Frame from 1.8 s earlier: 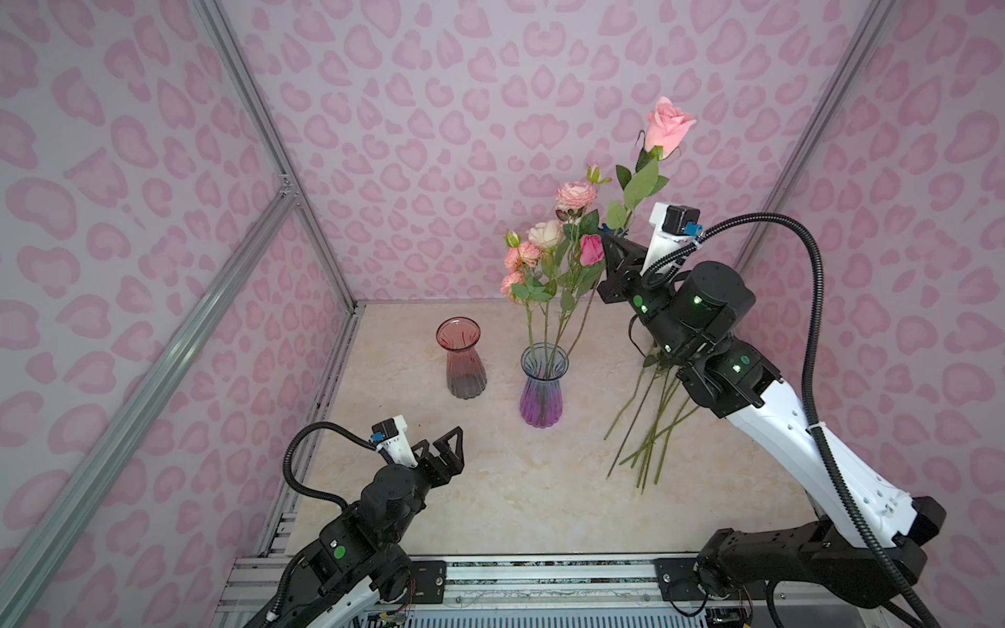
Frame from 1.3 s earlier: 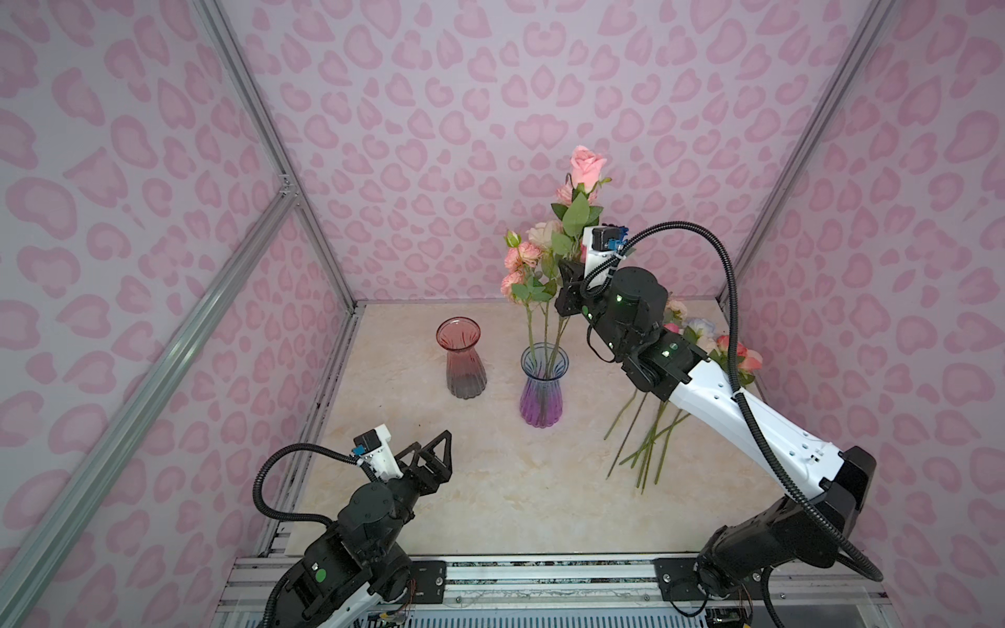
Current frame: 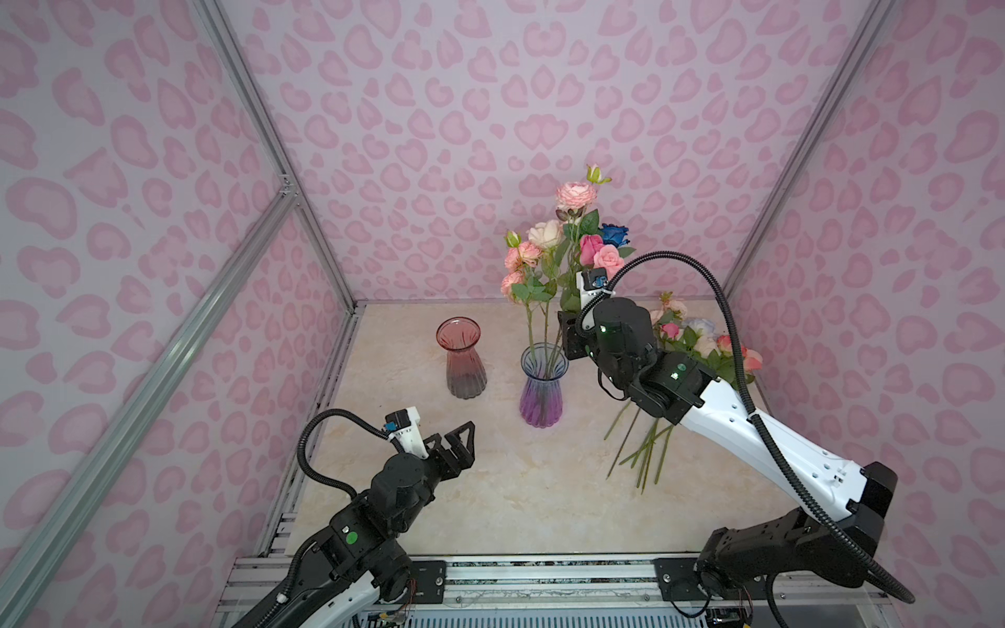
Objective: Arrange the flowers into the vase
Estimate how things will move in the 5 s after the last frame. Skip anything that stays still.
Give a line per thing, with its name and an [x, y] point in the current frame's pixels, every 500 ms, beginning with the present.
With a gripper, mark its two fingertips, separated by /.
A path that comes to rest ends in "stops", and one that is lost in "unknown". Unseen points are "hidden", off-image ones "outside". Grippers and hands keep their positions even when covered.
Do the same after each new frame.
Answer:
white rose: [675, 400] [675, 400] [675, 400] [675, 400] [672, 394] [682, 349] [708, 294] [683, 239] [572, 220] [542, 276] [538, 302]
robot's left gripper: [441, 435]/[473, 424] [444, 428]/[476, 418] [466, 431]/[498, 425] [488, 428]/[520, 427] [483, 426]/[516, 426] [486, 422]/[519, 423] [471, 413]/[503, 413] [448, 423]/[481, 416] [445, 437]/[476, 428] stops
robot's right gripper: [561, 313]/[583, 308] [590, 324]/[620, 320] [680, 359]/[694, 364] [662, 388]/[671, 392] [664, 385]/[665, 385] [688, 349]/[688, 349] [694, 318]/[694, 318] [658, 275]/[658, 275] [566, 254]/[566, 254] [543, 304]/[544, 304] [533, 336]/[543, 330]

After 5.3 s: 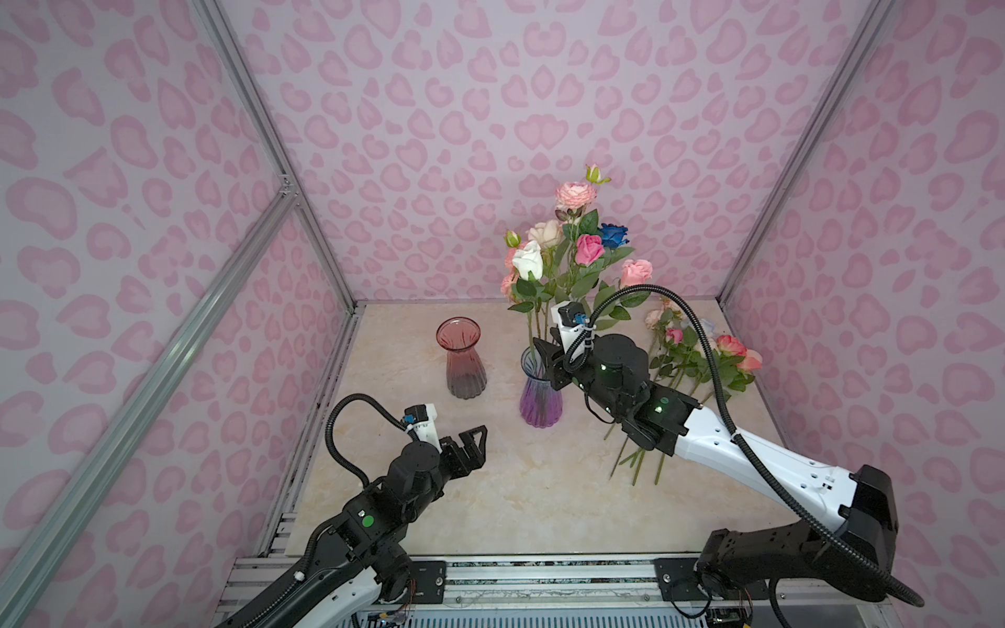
light pink rose: [598, 320] [598, 320] [599, 320] [600, 320] [600, 320] [596, 317] [593, 313] [590, 313] [586, 314] [591, 308] [613, 292]
white rose: [535, 317] [543, 316] [571, 318] [589, 320] [589, 320] [589, 319] [591, 320] [586, 318] [578, 315] [580, 307] [602, 289]
purple and blue glass vase: [542, 385] [542, 385] [542, 385] [542, 385] [542, 385] [542, 385] [542, 385] [544, 387] [547, 389] [556, 384] [575, 363]
robot's left gripper: [453, 438]/[485, 429] [483, 438]/[514, 437] [497, 396]/[531, 398] [508, 370]/[525, 363] [510, 374]/[532, 367] [500, 380]/[522, 375] [469, 403]/[493, 399] [464, 403]/[489, 401] stops
robot's right gripper: [534, 339]/[550, 331] [566, 338]/[583, 329] [620, 361]/[641, 362] [642, 362]/[662, 366] [582, 369]/[600, 374] [553, 361]/[570, 369] [550, 366]/[564, 373] [560, 358]/[567, 360] [561, 369]/[570, 371] [562, 371]/[567, 372] [585, 351]/[589, 352]

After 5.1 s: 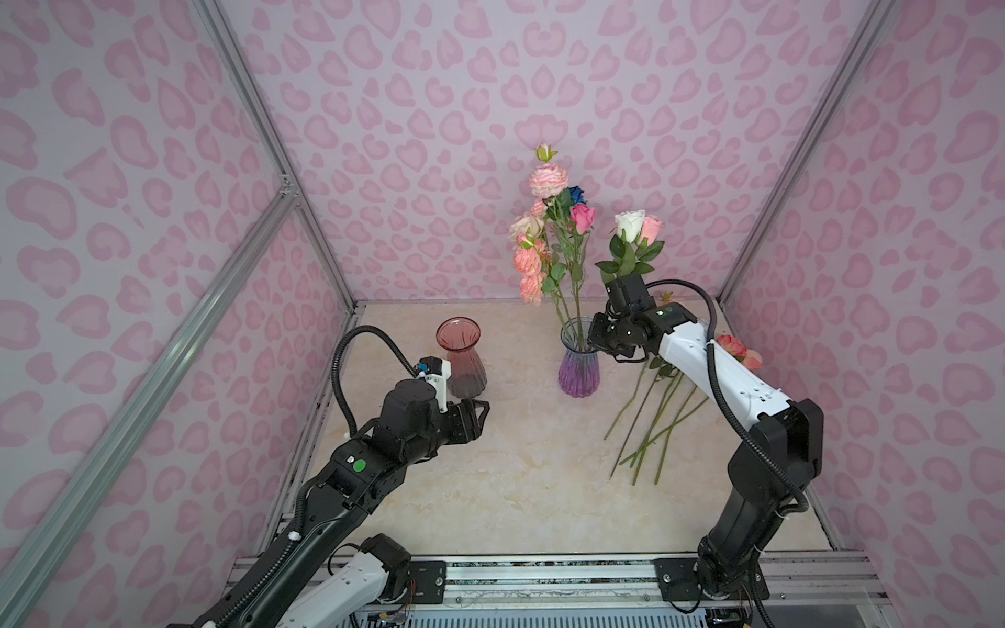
light pink rose: [619, 287] [621, 272] stops
white rose: [608, 284] [611, 268] stops
purple and blue glass vase: [579, 358] [577, 338] stops
red and grey glass vase: [462, 358] [462, 358] [462, 358] [462, 358] [462, 358] [462, 358] [462, 358] [462, 358] [463, 357] [486, 364] [523, 400]
robot's left gripper: [463, 408]/[488, 405] [461, 407]/[486, 404] [462, 406]/[488, 402] [462, 406]/[488, 402] [460, 397]/[486, 393] [420, 363]/[446, 351] [423, 340]/[445, 330] [434, 348]/[452, 341] [449, 344]/[454, 342] [461, 356]/[465, 355] [528, 404]/[532, 404]
robot's right gripper: [590, 339]/[594, 341] [593, 316]/[597, 318] [590, 310]/[594, 312] [587, 304]/[597, 310] [594, 307]/[608, 314] [620, 337]/[635, 344] [667, 370]/[689, 376] [664, 385]/[686, 392] [668, 389]/[690, 396] stops

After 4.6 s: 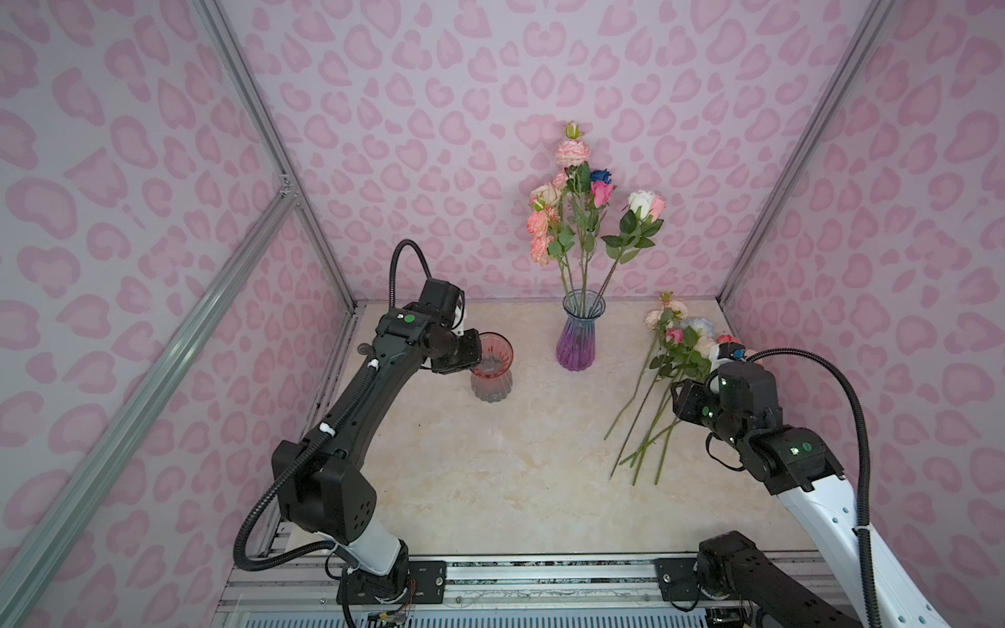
red and grey glass vase: [492, 366] [531, 408] [557, 424] stops
pale peach peony stem: [652, 352] [652, 352] [652, 352] [652, 352] [652, 352] [652, 352] [652, 354] [652, 358] [675, 323] [699, 287] [699, 214]
robot's left gripper: [476, 361]/[480, 360] [534, 411]/[539, 410] [545, 411]/[549, 411] [542, 400]/[563, 400] [531, 369]/[566, 373] [421, 375]/[465, 370] [423, 376]/[465, 368] [425, 377]/[465, 368] [432, 379]/[471, 370] [469, 381]/[502, 377] [474, 382]/[506, 379]
robot's right gripper: [673, 385]/[693, 391] [673, 384]/[693, 390] [674, 392]/[694, 397] [675, 392]/[696, 398] [662, 381]/[682, 386] [654, 336]/[666, 341] [649, 350]/[659, 354] [654, 348]/[655, 348] [681, 318]/[682, 318] [682, 311]/[682, 311] [673, 246]/[674, 246]

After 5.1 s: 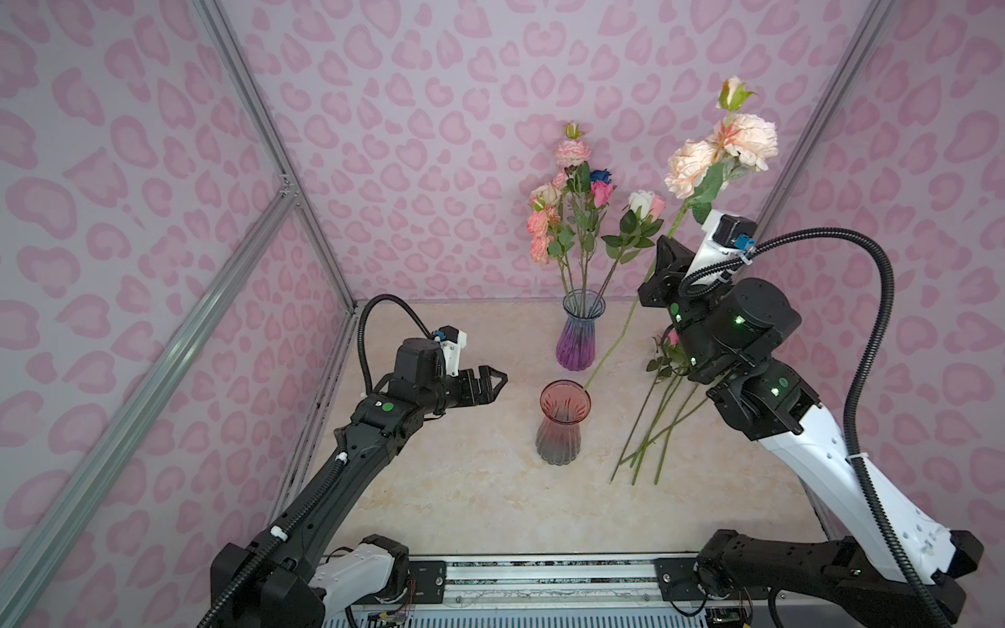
pale peach peony stem: [691, 203] [627, 255] [562, 308] [580, 319] stops
bright pink rose: [650, 391] [650, 391] [650, 391] [650, 391] [650, 391] [650, 391] [650, 391] [649, 392] [648, 393] [653, 386] [661, 350]
robot's right gripper: [661, 239]/[661, 239] [580, 308]/[580, 308] [553, 342]/[560, 340] [564, 348]/[577, 345] [563, 351]/[585, 345] [627, 360]/[643, 359] [663, 374]/[674, 379] [649, 382]/[662, 387] [651, 378]/[656, 379] [658, 371]/[659, 372] [663, 330]/[664, 330]

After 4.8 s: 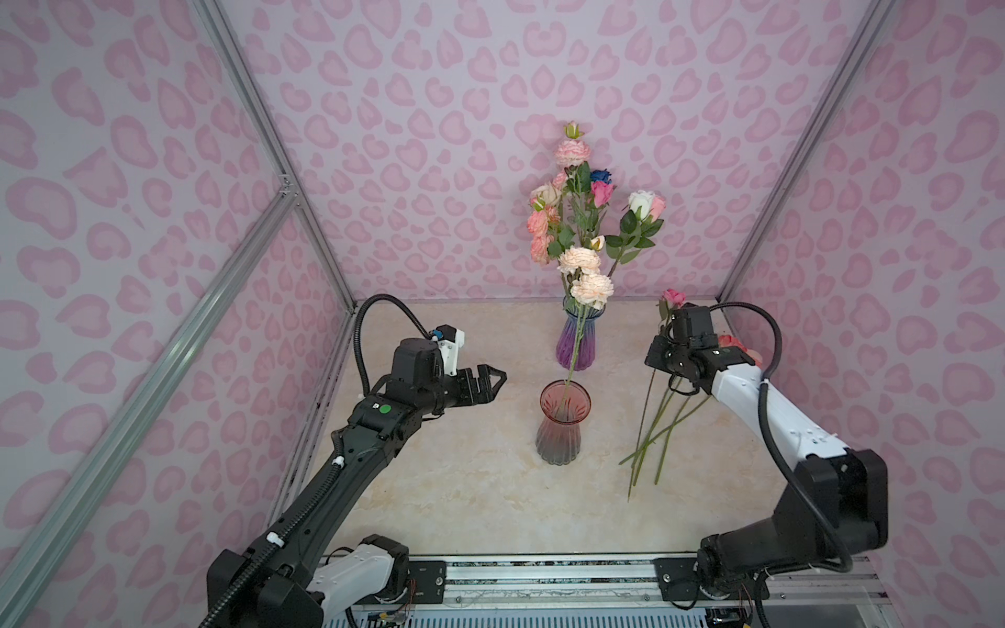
bright pink rose: [656, 374] [668, 314] [662, 259] [621, 276] [574, 322] [546, 346] [534, 343] [519, 356] stops
pale blue flower: [672, 389] [672, 389] [672, 389] [672, 389] [672, 389] [672, 389] [672, 389] [672, 389] [672, 389] [672, 386] [677, 356]
robot's left gripper: [473, 381]/[505, 376] [472, 380]/[505, 377] [482, 387]/[512, 383] [501, 390]/[526, 387] [500, 390]/[525, 387] [500, 389]/[525, 386] [498, 389]/[524, 385] [492, 383]/[519, 381] stops
robot's right gripper: [658, 354]/[659, 354] [675, 311]/[676, 311] [640, 267]/[640, 267] [624, 256]/[624, 256] [573, 338]/[576, 337] [552, 361]/[568, 354] [609, 349]/[628, 344] [694, 368]/[704, 373] [680, 385]/[687, 389] [680, 381]/[680, 381] [678, 351]/[679, 351]

